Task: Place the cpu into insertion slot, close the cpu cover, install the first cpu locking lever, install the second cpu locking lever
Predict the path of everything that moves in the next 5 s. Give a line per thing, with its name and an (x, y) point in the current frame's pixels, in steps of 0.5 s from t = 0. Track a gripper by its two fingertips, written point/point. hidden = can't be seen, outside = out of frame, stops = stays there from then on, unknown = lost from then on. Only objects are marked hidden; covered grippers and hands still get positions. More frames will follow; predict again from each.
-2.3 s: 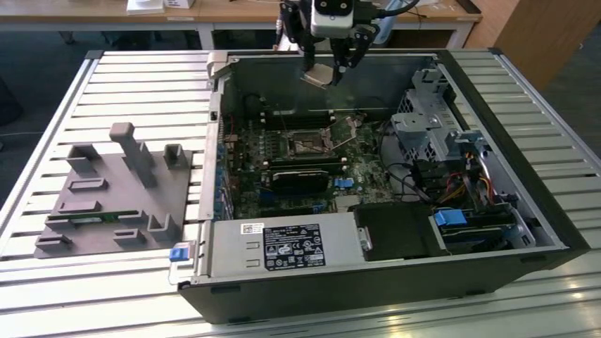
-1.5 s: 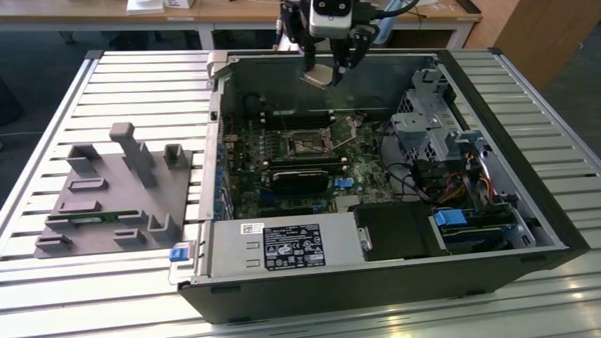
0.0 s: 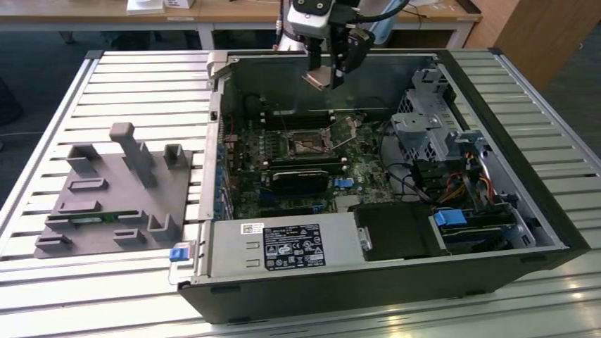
square silver CPU: (320, 78) (320, 79) (320, 80) (320, 81) (320, 82) (320, 84) (320, 86) (320, 88) (320, 92) (319, 97) (319, 101)
gripper: (335, 85)/(316, 70) (335, 86)/(317, 71) (334, 86)/(317, 71) (334, 88)/(317, 72) (334, 90)/(317, 75) (333, 92)/(317, 77) (333, 95)/(318, 79) (332, 98)/(318, 82) (332, 101)/(318, 85) (330, 106)/(319, 90) (329, 111)/(319, 94)

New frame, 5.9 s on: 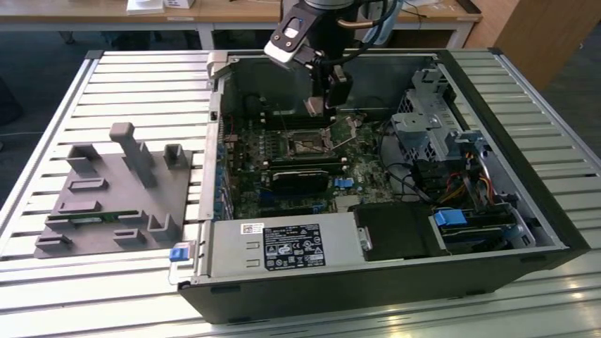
gripper: (328, 116)/(319, 99) (327, 117)/(319, 99) (327, 117)/(319, 100) (327, 118)/(319, 101) (327, 119)/(319, 102) (326, 121)/(319, 104) (325, 123)/(319, 106) (324, 126)/(320, 108) stops

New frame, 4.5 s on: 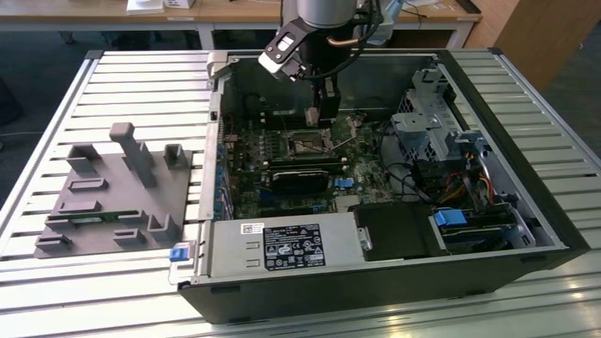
square silver CPU: (317, 115) (317, 117) (317, 118) (317, 119) (316, 121) (314, 123) (314, 124) (313, 126) stops
gripper: (323, 127)/(320, 109) (323, 128)/(320, 110) (322, 128)/(319, 111) (321, 129)/(318, 112) (320, 131)/(317, 114) (319, 134)/(315, 117) (319, 135)/(315, 118) (318, 136)/(313, 119) stops

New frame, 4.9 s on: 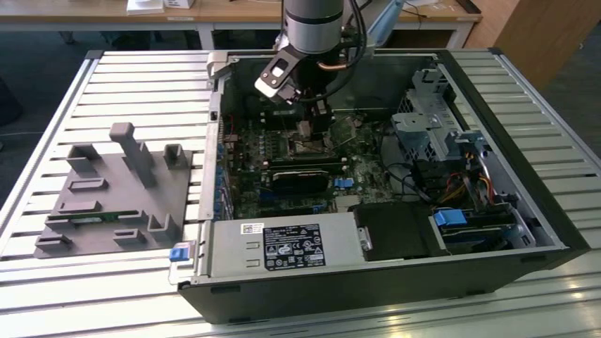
square silver CPU: (311, 129) (310, 131) (309, 133) (309, 135) (308, 136) (308, 138) (308, 139) stops
gripper: (315, 139)/(310, 122) (314, 141)/(309, 124) (314, 143)/(309, 127) (313, 144)/(309, 128) (313, 145)/(309, 129) (313, 147)/(308, 131) (313, 149)/(308, 132) stops

